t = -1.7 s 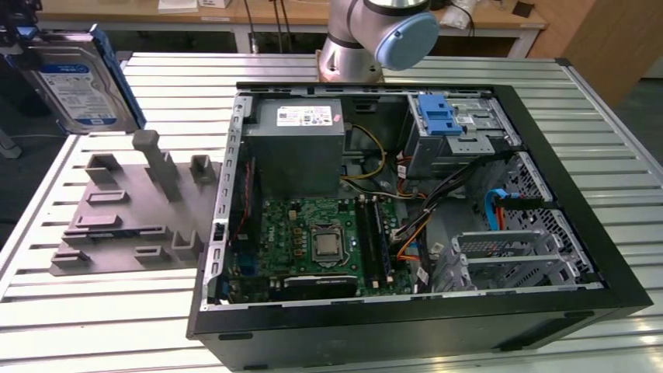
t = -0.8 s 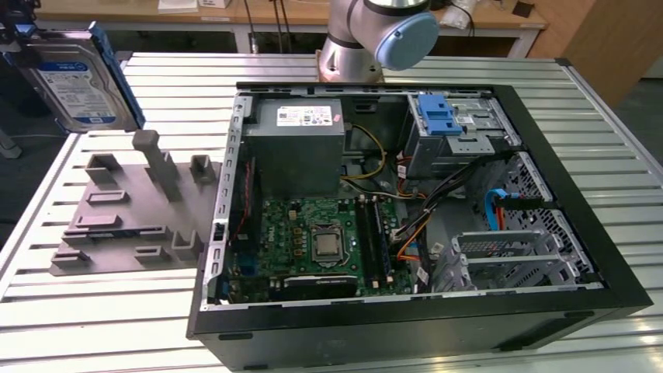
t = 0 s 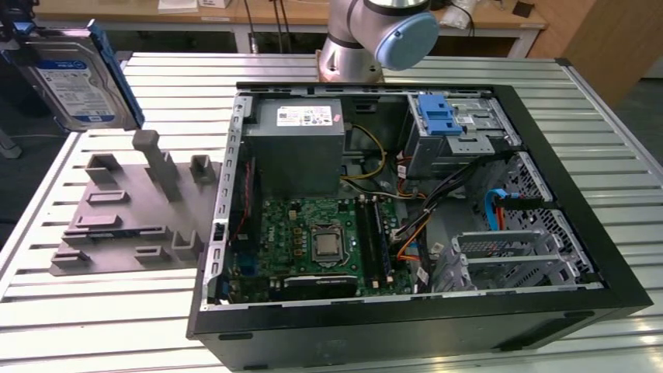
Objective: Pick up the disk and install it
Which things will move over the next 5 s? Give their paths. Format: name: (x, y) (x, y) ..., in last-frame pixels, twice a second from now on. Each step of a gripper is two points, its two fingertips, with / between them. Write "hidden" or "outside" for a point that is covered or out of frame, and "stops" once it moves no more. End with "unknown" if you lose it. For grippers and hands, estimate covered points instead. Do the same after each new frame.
hard disk in blue caddy: (80, 79) (78, 76) (77, 74) (76, 72) (75, 71) (75, 70) (74, 69) (74, 68) stops
gripper: (43, 52)/(33, 64) (41, 49)/(31, 62) (40, 47)/(30, 60) (38, 44)/(28, 56) (37, 42)/(27, 55) (36, 41)/(26, 54) (35, 40)/(25, 53) stops

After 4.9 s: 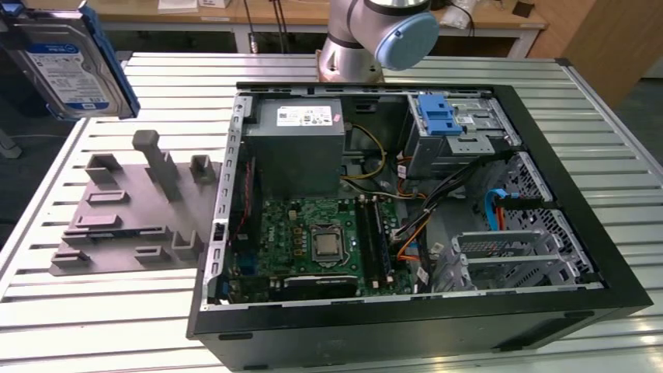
hard disk in blue caddy: (71, 64) (71, 63) (70, 61) (69, 60) (68, 58) (67, 56) (65, 52) (62, 47) (59, 42) (55, 35) (51, 28)
gripper: (34, 36)/(24, 48) (33, 35)/(23, 47) (33, 34)/(22, 46) (32, 33)/(22, 45) (31, 31)/(21, 44) (29, 28)/(19, 41) (27, 24)/(16, 37) (23, 18)/(12, 31) (18, 11)/(7, 23) (13, 3)/(1, 15) outside

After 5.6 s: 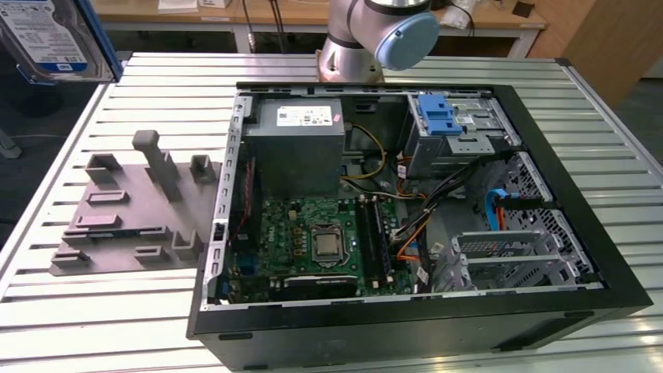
hard disk in blue caddy: (46, 19) (42, 13) (39, 8) (36, 5) (34, 3) (31, 2) (28, 1) (26, 2) (34, 4) (42, 5) (50, 6)

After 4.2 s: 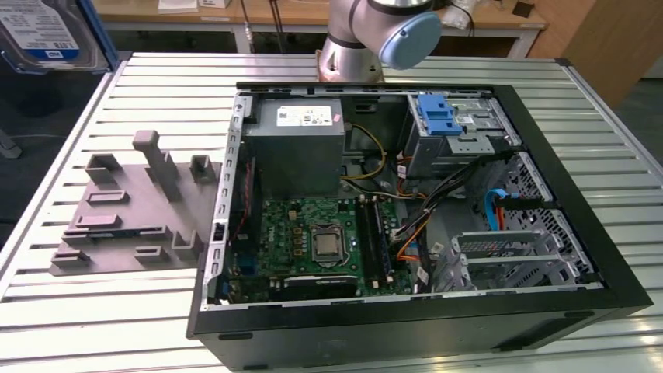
hard disk in blue caddy: (37, 4) (45, 6) (53, 7) (61, 8) (61, 8) (67, 9) (77, 10) (86, 11) (96, 13) (106, 15) (116, 17)

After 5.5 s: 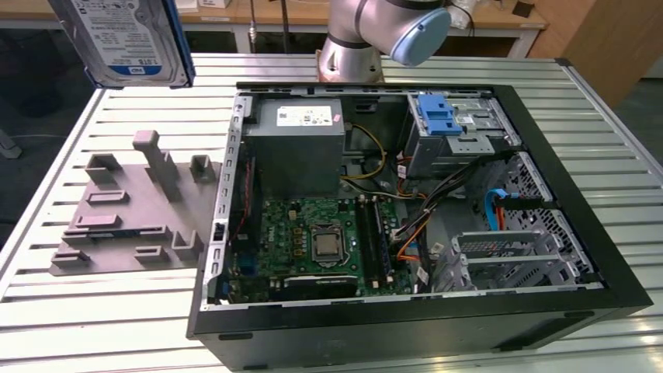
hard disk in blue caddy: (126, 19) (136, 19) (146, 19) (157, 20) (159, 20) (161, 20) (162, 20) (163, 20) (167, 20) (173, 20) (177, 20)

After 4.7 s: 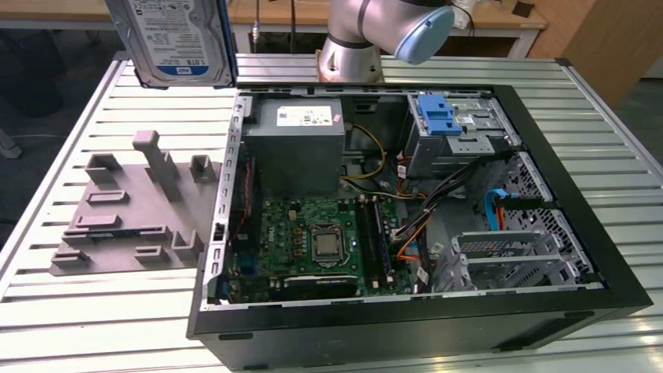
hard disk in blue caddy: (175, 20) (178, 20) (181, 20) (183, 20) (185, 20) (186, 20) (187, 20) (189, 20) stops

